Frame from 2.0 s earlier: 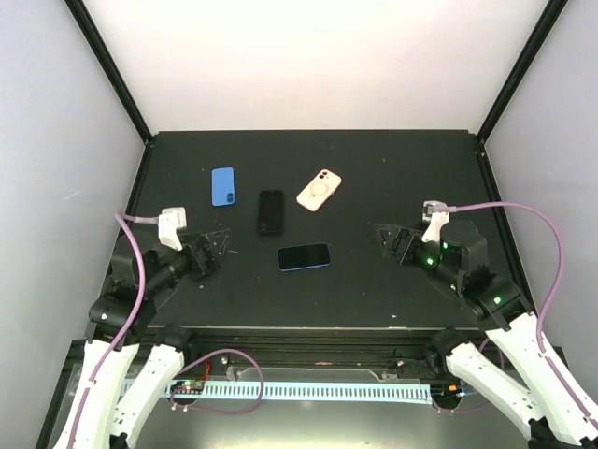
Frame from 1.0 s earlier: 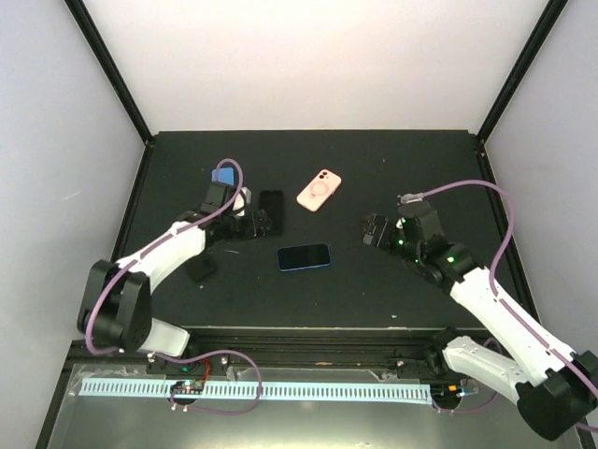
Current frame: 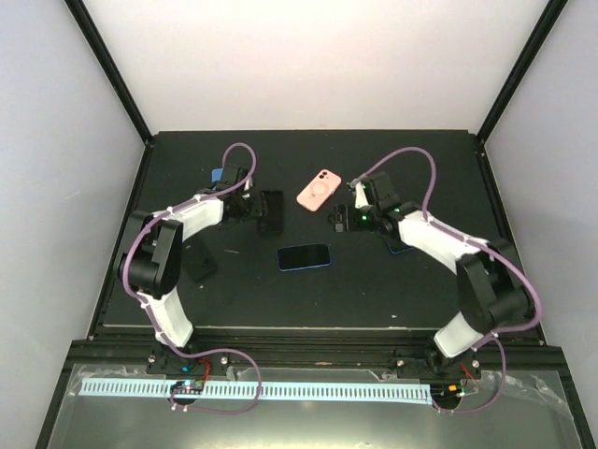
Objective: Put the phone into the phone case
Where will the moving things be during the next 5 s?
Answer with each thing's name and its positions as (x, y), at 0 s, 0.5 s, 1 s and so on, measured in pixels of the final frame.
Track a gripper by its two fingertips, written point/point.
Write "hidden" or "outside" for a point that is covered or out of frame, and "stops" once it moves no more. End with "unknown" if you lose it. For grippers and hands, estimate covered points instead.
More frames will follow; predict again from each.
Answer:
blue-edged phone with dark screen: (304, 256) (304, 256) (304, 256) (296, 265) (295, 265) (296, 264) (297, 254) (302, 249) (307, 246) (302, 242) (302, 242)
black phone case: (271, 212) (271, 212) (271, 212) (274, 213) (277, 216) (274, 224) (281, 236) (279, 241) (270, 233) (267, 240) (250, 243)
left gripper: (263, 196)/(265, 212) (263, 195)/(263, 207) (263, 201)/(263, 210) (265, 201)/(265, 209) (268, 208)/(268, 215) (264, 221)/(264, 227) (270, 235)/(270, 241) (267, 241)/(267, 247) (262, 234)/(262, 239) (256, 243)/(256, 248) (240, 244)/(240, 250)
right gripper: (333, 209)/(331, 228) (304, 216)/(304, 232) (300, 231)/(306, 246) (301, 257)/(308, 273) (294, 267)/(302, 287) (284, 271)/(288, 291) (303, 244)/(302, 265) (309, 228)/(311, 250) (300, 233)/(317, 250) (290, 232)/(316, 240) (285, 239)/(317, 245)

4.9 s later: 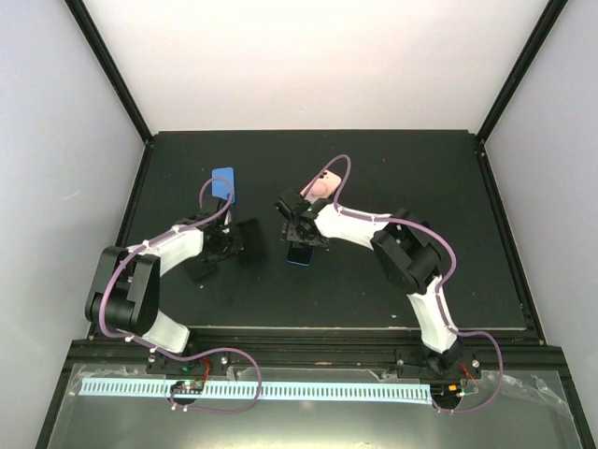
blue-edged phone with dark screen: (302, 242) (304, 242) (317, 256) (331, 270) (328, 273) (318, 274) (305, 283) (298, 289) stops
black phone case: (249, 242) (250, 247) (262, 252) (274, 258) (283, 268) (291, 282) (296, 290) stops
left gripper: (241, 244)/(241, 250) (236, 242)/(236, 250) (250, 245)/(249, 252) (264, 247)/(263, 254) (273, 260)/(271, 267) (281, 275)/(278, 282) (277, 276)/(275, 282) (265, 272)/(264, 278) (265, 276)/(263, 281) (269, 280)/(267, 285) (279, 288)/(277, 292)
right gripper: (285, 238)/(317, 244) (285, 241)/(320, 246) (301, 255)/(333, 259) (317, 269)/(346, 271) (319, 263)/(331, 276) (313, 260)/(315, 277) (302, 268)/(305, 284) (292, 272)/(296, 285) (289, 274)/(295, 284) (293, 276)/(301, 283) (308, 277)/(310, 286)

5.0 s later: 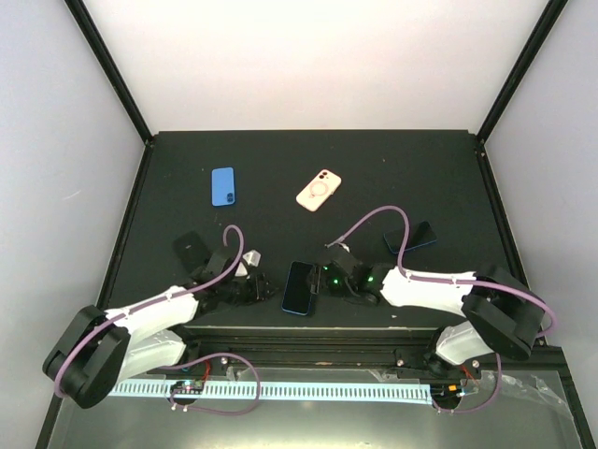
blue-edged phone with dark screen: (299, 288) (299, 288) (298, 287) (300, 287) (301, 284) (301, 283) (301, 283) (295, 282) (287, 280) (290, 280) (283, 272)
black phone case: (299, 289) (299, 289) (298, 288) (300, 288) (301, 285) (301, 284) (301, 283) (295, 282) (287, 281) (290, 281) (283, 273)
left gripper: (279, 288)/(278, 293) (279, 291)/(278, 295) (280, 293)/(279, 298) (285, 293)/(284, 298) (288, 292)/(287, 296) (288, 289)/(287, 294) (287, 287)/(286, 292) (282, 285)/(282, 290) (277, 289)/(276, 294) (274, 286)/(273, 291) (265, 262)/(264, 266)
right gripper: (309, 277)/(310, 286) (308, 281)/(309, 290) (309, 280)/(310, 288) (310, 280)/(311, 287) (310, 278)/(311, 284) (308, 276)/(309, 282) (306, 275)/(307, 281) (300, 271)/(301, 277) (291, 275)/(293, 280) (294, 279)/(296, 285) (288, 273)/(290, 278)

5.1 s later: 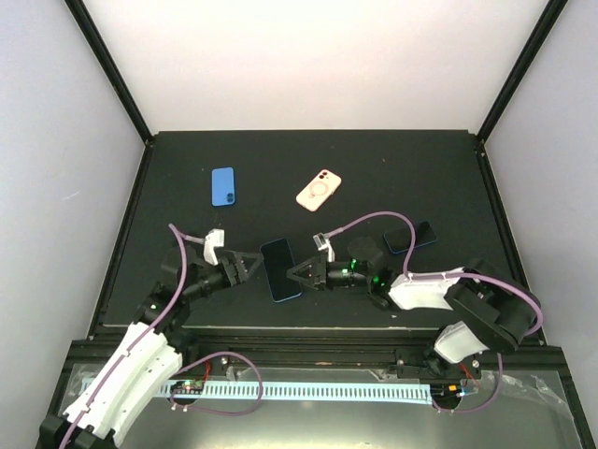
blue-edged phone with dark screen: (281, 269) (281, 268) (280, 269) (279, 270) (279, 268) (279, 266) (277, 254) (277, 253) (278, 249) (280, 248) (291, 247)
black phone case: (281, 270) (281, 269) (280, 269) (279, 271) (279, 269) (279, 267) (277, 255) (277, 254) (278, 249) (280, 248) (291, 247)
left gripper: (263, 255)/(262, 259) (262, 251)/(261, 254) (260, 247)/(259, 251) (259, 246)/(258, 250) (259, 247)/(259, 251) (260, 248)/(260, 252) (264, 253)/(264, 257) (269, 260)/(269, 264) (271, 264)/(271, 268) (271, 263)/(271, 267) (267, 259)/(267, 262)
right gripper: (287, 271)/(288, 276) (289, 270)/(289, 274) (288, 271)/(289, 276) (287, 271)/(288, 276) (286, 269)/(287, 274) (286, 267)/(287, 272) (284, 255)/(285, 259) (282, 250)/(282, 254) (282, 249)/(283, 253) (287, 249)/(287, 252) (298, 248)/(298, 251)

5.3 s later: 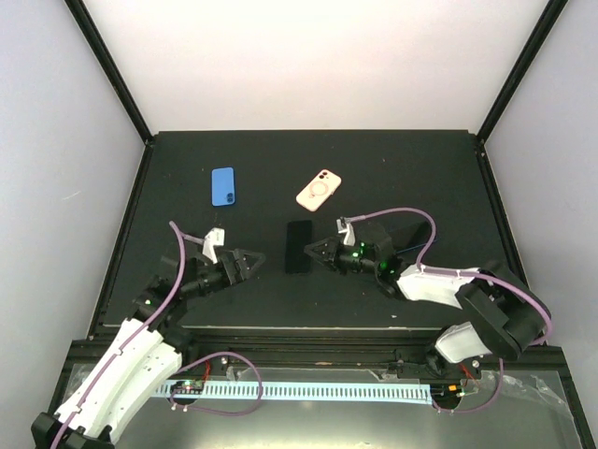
blue-edged phone with dark screen: (299, 247) (319, 243) (327, 242) stops
black phone case: (299, 247) (319, 243) (327, 242) stops
black phone case with ring: (194, 254) (194, 254) (194, 254) (194, 254) (195, 255) (195, 256) (196, 256) (201, 256) (229, 255) (278, 262) (299, 278)
left gripper: (264, 255)/(263, 259) (251, 257)/(254, 263) (241, 254)/(244, 266) (223, 245)/(230, 262) (210, 239)/(220, 256) (210, 240)/(218, 255) (211, 240)/(216, 253) (213, 244)/(216, 255) (235, 253)/(236, 260) (283, 265)/(283, 270) (304, 277)/(303, 283)
right gripper: (305, 247)/(305, 251) (326, 241)/(327, 246) (337, 237)/(338, 245) (339, 228)/(337, 241) (343, 220)/(338, 235) (343, 221)/(339, 237) (344, 223)/(340, 239) (343, 223)/(339, 240) (337, 226)/(333, 241) (316, 238)/(315, 245) (305, 255)/(306, 261)

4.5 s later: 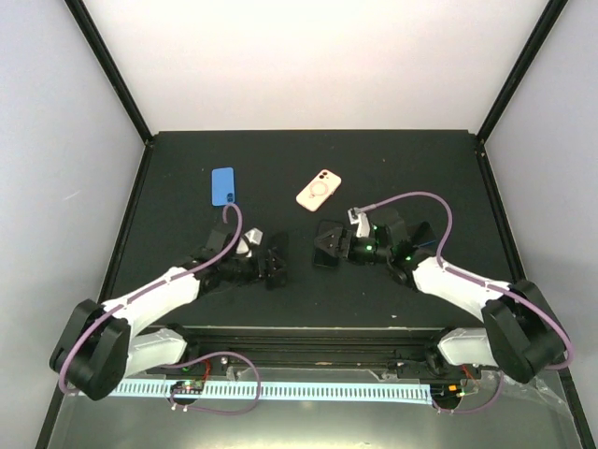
black phone case with ring: (277, 260) (299, 278) (302, 275) (299, 275) (296, 274) (292, 274) (284, 276) (278, 278) (281, 278) stops
left gripper: (281, 264)/(281, 269) (304, 277)/(303, 283) (306, 274)/(305, 280) (294, 267)/(294, 273) (281, 259)/(282, 267) (270, 253)/(272, 262) (269, 261)/(270, 269) (270, 268)/(270, 274) (278, 271)/(278, 277) (284, 274)/(284, 281) (286, 278)/(286, 285)
right gripper: (317, 237)/(316, 244) (305, 255)/(306, 261) (308, 257)/(310, 263) (302, 256)/(303, 261) (296, 255)/(297, 260) (294, 251)/(294, 257) (325, 225)/(320, 235) (361, 200)/(351, 218) (386, 209)/(398, 237) (401, 215)/(425, 250) (400, 217)/(421, 249)

